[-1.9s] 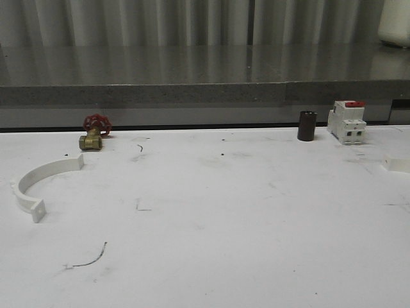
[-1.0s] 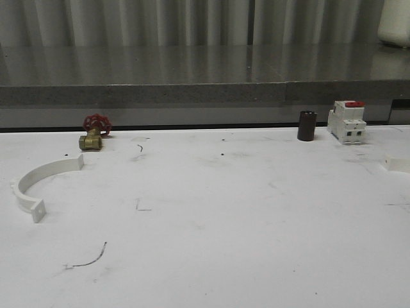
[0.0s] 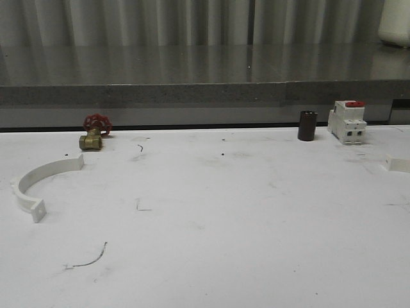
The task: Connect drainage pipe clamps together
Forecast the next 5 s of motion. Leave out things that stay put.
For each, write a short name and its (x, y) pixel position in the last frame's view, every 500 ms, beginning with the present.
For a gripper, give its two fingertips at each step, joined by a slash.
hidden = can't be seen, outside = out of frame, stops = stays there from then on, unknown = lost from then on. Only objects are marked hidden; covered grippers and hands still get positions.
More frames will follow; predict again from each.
white half-ring pipe clamp: (46, 186) (46, 186) (46, 186) (46, 186) (46, 186) (47, 185) (48, 184) (134, 167) (211, 163) (237, 179) (238, 183)
robot's left gripper: outside outside outside outside outside/(18, 170) (9, 188)/(39, 189) (23, 186)/(34, 186) (81, 166)/(92, 166) (198, 169)/(210, 168) (205, 183)/(217, 183) (207, 191)/(220, 190)

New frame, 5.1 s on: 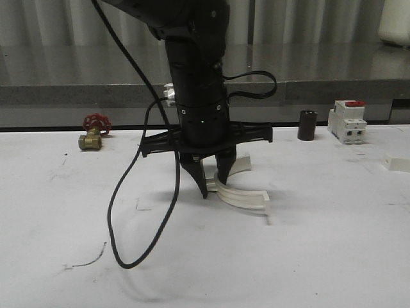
white half-ring pipe clamp: (404, 166) (404, 166) (404, 166) (404, 166) (404, 166) (404, 166) (404, 166) (404, 166) (404, 166) (404, 166) (403, 153)
robot's left gripper: (206, 191)/(221, 189) (198, 175)/(222, 175) (158, 3)/(181, 7) (43, 16)/(62, 21) outside outside stops

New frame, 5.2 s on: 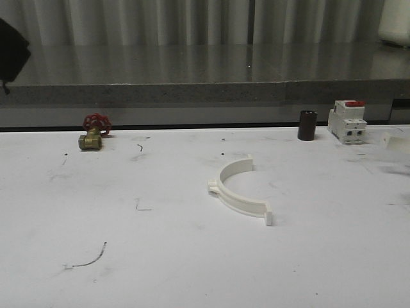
white half-ring pipe clamp: (402, 145) (378, 106) (334, 142) (301, 171) (285, 183) (283, 186) stops
robot's right gripper: outside (409, 107)/outside (355, 144)/(373, 145) (315, 171)/(331, 172) (301, 182)/(317, 183) (299, 182)/(314, 184) (299, 183)/(315, 184) (296, 178)/(317, 181) (315, 78)/(338, 79) outside outside

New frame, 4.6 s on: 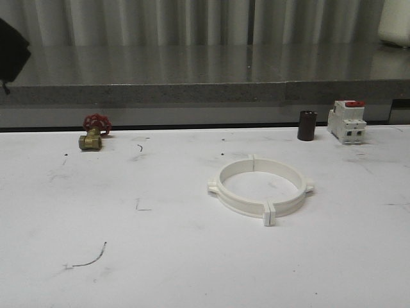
robot's left gripper: outside outside outside/(2, 64) (4, 59)/(5, 60) outside outside stops

